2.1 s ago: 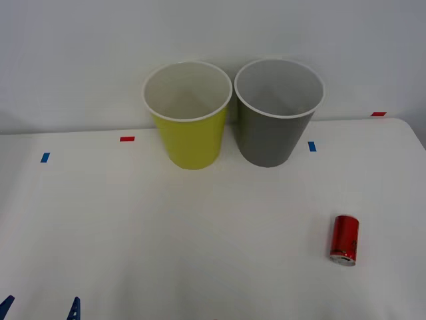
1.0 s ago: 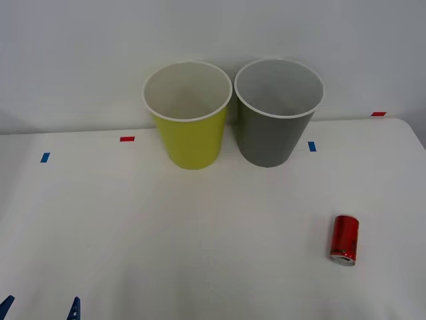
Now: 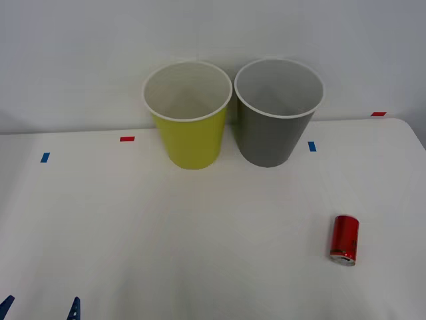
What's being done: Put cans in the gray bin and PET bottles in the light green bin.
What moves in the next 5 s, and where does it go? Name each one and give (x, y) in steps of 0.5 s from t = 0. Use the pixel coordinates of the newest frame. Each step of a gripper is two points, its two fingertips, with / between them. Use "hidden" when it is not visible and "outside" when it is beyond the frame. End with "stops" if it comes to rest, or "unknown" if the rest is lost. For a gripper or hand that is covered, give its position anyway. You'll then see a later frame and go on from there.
robot's right gripper: outside outside (373, 301)/outside (373, 277)/outside (372, 257)/outside (372, 240)/outside (359, 226)/(409, 250) (362, 227)/(415, 244) (336, 223)/(379, 240) (336, 226)/(380, 243) (331, 224)/(371, 243)

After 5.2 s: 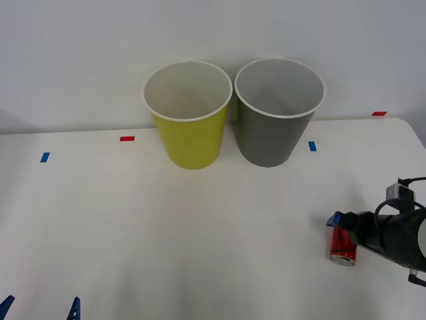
red can: (344, 240) (344, 240) (344, 240) (344, 240) (344, 240) (347, 240) (351, 238) (359, 226) (365, 218) (360, 189) (355, 151)
robot's right gripper: (329, 223)/(369, 242) (327, 226)/(366, 245) (327, 228)/(367, 247) (324, 226)/(363, 245) (326, 229)/(358, 244) (340, 234)/(345, 236) (343, 232)/(347, 233) (349, 218)/(352, 218) (358, 212)/(361, 212) (351, 180)/(354, 180) (345, 140)/(349, 140)

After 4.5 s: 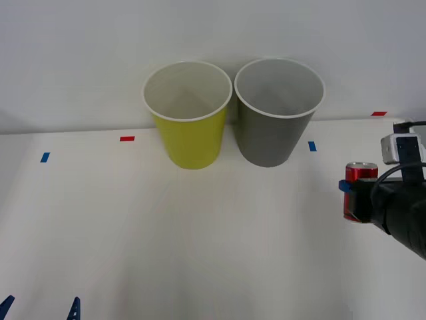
red can: (361, 192) (355, 154) (337, 106) (315, 55) (304, 32) (298, 21) (302, 20) (297, 46) hidden hidden hidden
robot's right gripper: (351, 183)/(355, 183) (345, 142)/(348, 142) (331, 100)/(334, 100) (309, 46)/(312, 45) (289, 9)/(292, 9) outside (295, 7)/(297, 6) (291, 10)/(307, 8) (265, 16)/(313, 8) (266, 17)/(314, 8) (274, 33)/(325, 25)

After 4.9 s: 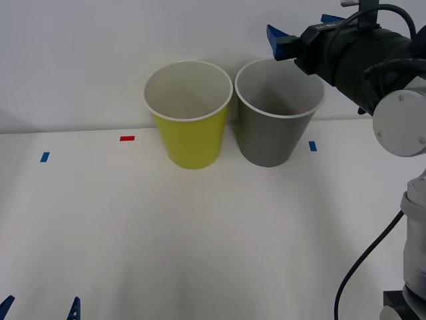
robot's right gripper: (270, 27)/(320, 18) (289, 76)/(342, 68) (313, 131)/(363, 126) (326, 135)/(378, 130) (342, 175)/(396, 172) (345, 189)/(400, 188) (349, 220)/(407, 217) (347, 259)/(407, 259) (351, 283)/(410, 283) (345, 300)/(403, 300) (345, 300)/(404, 299)

